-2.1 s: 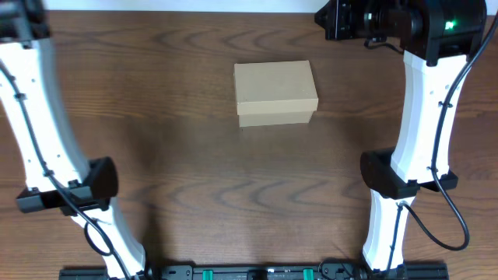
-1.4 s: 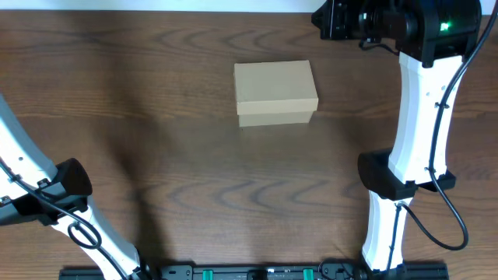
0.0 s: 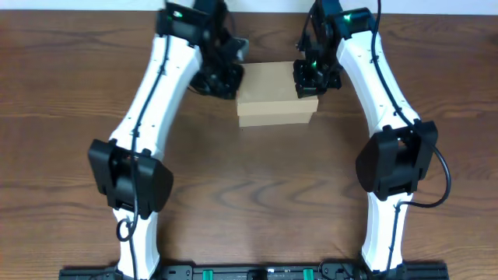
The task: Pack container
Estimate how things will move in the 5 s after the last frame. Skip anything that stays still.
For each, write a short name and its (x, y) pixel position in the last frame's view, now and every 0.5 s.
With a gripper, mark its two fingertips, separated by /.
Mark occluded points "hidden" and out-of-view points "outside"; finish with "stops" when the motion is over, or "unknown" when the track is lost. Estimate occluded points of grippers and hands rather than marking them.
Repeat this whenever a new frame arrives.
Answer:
robot's left gripper: (232, 96)/(232, 96) (236, 120)/(236, 120) (232, 112)/(232, 112) (252, 81)/(253, 81) (268, 114)/(268, 114) (255, 108)/(256, 108) (197, 54)/(202, 55) (112, 52)/(132, 50) (97, 53)/(139, 49) outside (30, 33)/(92, 26)
robot's right gripper: (300, 95)/(300, 95) (300, 97)/(300, 97) (303, 97)/(303, 97) (303, 104)/(303, 104) (303, 105)/(303, 105) (305, 105)/(305, 105) (371, 72)/(371, 72) (412, 73)/(412, 73) (434, 42)/(434, 42) outside outside

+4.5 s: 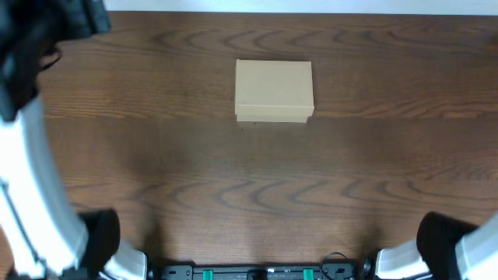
robot's left gripper: outside (30, 33)/(92, 26) (32, 40)/(93, 33) stops
robot's right gripper: outside outside (465, 32)/outside (463, 34)/outside (433, 56)/(496, 60) (386, 127)/(440, 124) (366, 148)/(409, 146) (357, 154)/(392, 155) (350, 159)/(380, 162) stops

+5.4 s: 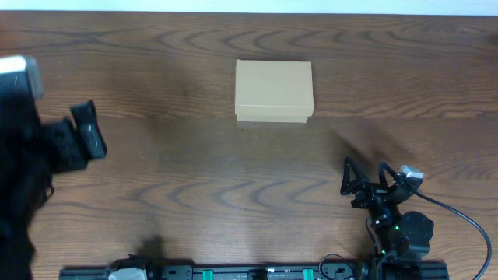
robot's left gripper: (21, 112)/(88, 103) (47, 120)/(108, 114) (83, 152)/(134, 147) (95, 152)/(142, 147) (103, 153)/(147, 148) (108, 157)/(151, 153) (112, 161)/(153, 157) stops

